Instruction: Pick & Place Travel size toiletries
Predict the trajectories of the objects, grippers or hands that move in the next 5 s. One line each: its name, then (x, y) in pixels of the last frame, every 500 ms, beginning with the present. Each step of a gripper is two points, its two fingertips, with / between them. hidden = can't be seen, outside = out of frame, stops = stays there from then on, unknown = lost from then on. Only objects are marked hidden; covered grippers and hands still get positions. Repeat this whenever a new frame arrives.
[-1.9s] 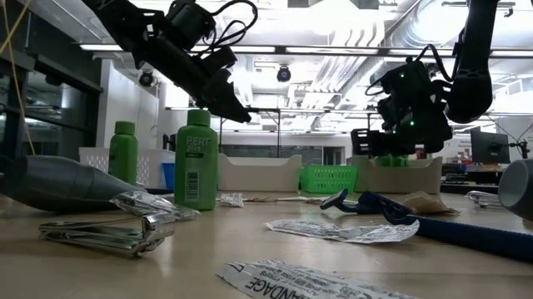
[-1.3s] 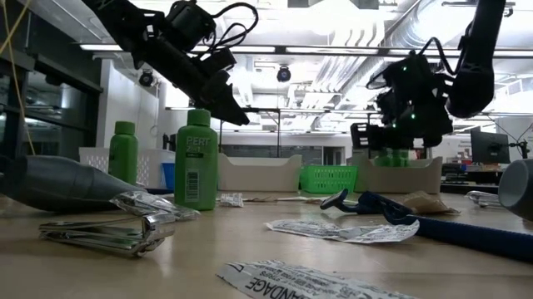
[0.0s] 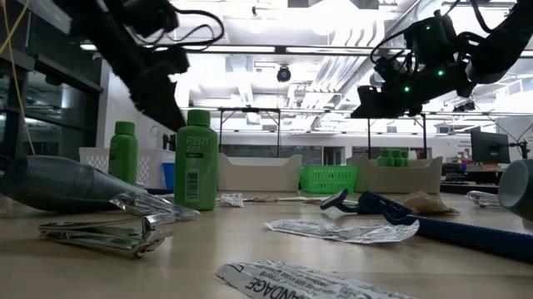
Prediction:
robot's left gripper: (178, 134)/(183, 132) (159, 153)/(160, 148) (147, 171)/(143, 166) (139, 180)/(132, 174) (134, 180)/(121, 171) (118, 199)/(107, 194) (100, 205)/(81, 200) (107, 199)/(83, 197) (123, 185)/(97, 181) (127, 179)/(100, 177) (128, 185)/(99, 186)
robot's right gripper: (352, 116)/(359, 116) (348, 117)/(354, 117) (344, 116)/(351, 117) (342, 115)/(348, 116) (339, 114)/(343, 115) (339, 114)/(343, 115) (339, 113)/(343, 115) (338, 113)/(342, 115) stops

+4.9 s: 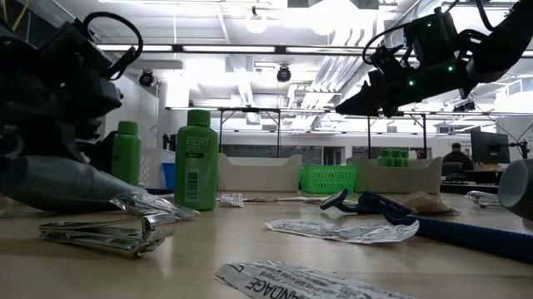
green shampoo bottle: (126, 164) (126, 164) (128, 164) (130, 164) (136, 161) (160, 147) (196, 120) (228, 96) (227, 100) (225, 104) (223, 108)
robot's left gripper: (121, 187)/(91, 187) (136, 189)/(106, 190) (147, 189)/(118, 189) (145, 194)/(124, 195) (140, 194)/(131, 195) (180, 169)/(177, 170) (211, 149)/(209, 151) (239, 119)/(240, 121) (234, 122)/(236, 124) (227, 128)/(229, 130) (227, 128)/(229, 130)
robot's right gripper: (336, 111)/(339, 112) (336, 110)/(339, 112) (335, 110)/(339, 112) (335, 110)/(339, 112) (336, 110)/(339, 112) (334, 106)/(335, 109) (332, 104)/(332, 107) (320, 95)/(319, 96) (275, 103)/(277, 101) (262, 96)/(262, 96) (251, 72)/(252, 73)

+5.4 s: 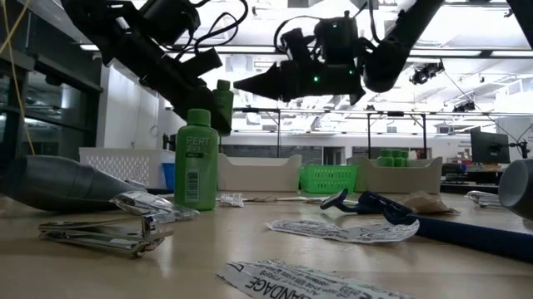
green shampoo bottle: (223, 108) (222, 109) (224, 107) (226, 114) (239, 120) (285, 119) (346, 124) (363, 145) (364, 159) (364, 165) (363, 168)
robot's left gripper: (227, 129)/(229, 131) (226, 131)/(228, 133) (229, 129)/(231, 131) (232, 129)/(233, 131) (231, 127)/(234, 131) (210, 124)/(214, 131) stops
robot's right gripper: (235, 83)/(237, 84) (221, 85)/(223, 86) (218, 86)/(220, 88) (216, 82)/(217, 83) (221, 97)/(223, 98) (271, 97)/(274, 98) (341, 108)/(346, 108) (356, 133)/(362, 133) (357, 148)/(364, 148) (357, 148)/(366, 149) (354, 138)/(363, 139)

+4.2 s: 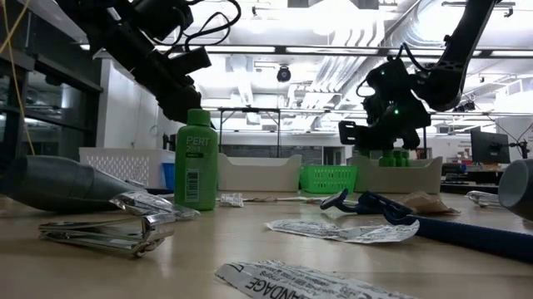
green shampoo bottle: (197, 161) (197, 161) (197, 161) (197, 161) (197, 161) (197, 161) (197, 161) (197, 161) (197, 161) (197, 162) (230, 136)
robot's left gripper: (210, 124)/(214, 131) (210, 124)/(214, 131) (210, 124)/(214, 131) (202, 121)/(205, 122) (173, 122)/(171, 120) (163, 156)/(153, 149) (172, 165)/(168, 162) (183, 179)/(181, 178) (196, 176)/(200, 175) (204, 191)/(208, 192) (251, 145)/(251, 144)
robot's right gripper: (357, 148)/(365, 148) (357, 147)/(366, 148) (350, 131)/(359, 132) (342, 111)/(352, 112) (345, 104)/(349, 107) (356, 88)/(357, 93) (364, 86)/(366, 91) (358, 104)/(361, 106) (351, 101)/(354, 104) (350, 99)/(353, 102) (341, 84)/(341, 91)

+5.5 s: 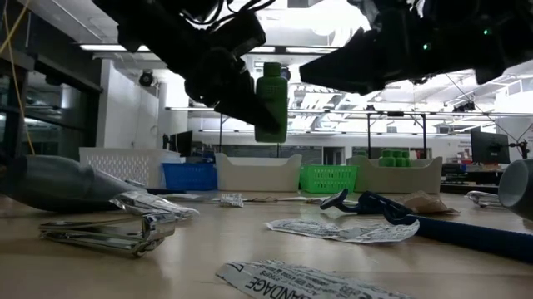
green shampoo bottle: (272, 104) (270, 106) (288, 107) (333, 106) (378, 104) (377, 122) (370, 139) (371, 150) (373, 163) (374, 169) (374, 170)
robot's left gripper: (277, 129)/(277, 130) (276, 130)/(276, 131) (275, 132)/(275, 133) (255, 136)/(255, 140) (228, 131)/(229, 136) stops
robot's right gripper: (298, 72)/(300, 78) (259, 76)/(265, 81) (260, 79)/(262, 81) (281, 80)/(285, 81) (369, 84)/(376, 83) (372, 107)/(378, 106) (361, 125)/(367, 125) (363, 136)/(369, 136) (365, 152)/(372, 152) (360, 144)/(373, 144) (363, 116)/(377, 120)

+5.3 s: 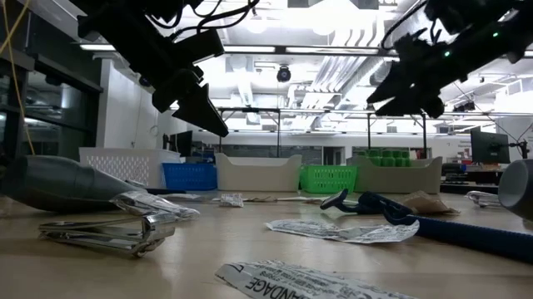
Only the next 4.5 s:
robot's right gripper: (367, 103)/(375, 113) (397, 89)/(401, 105) outside outside outside outside outside outside outside outside

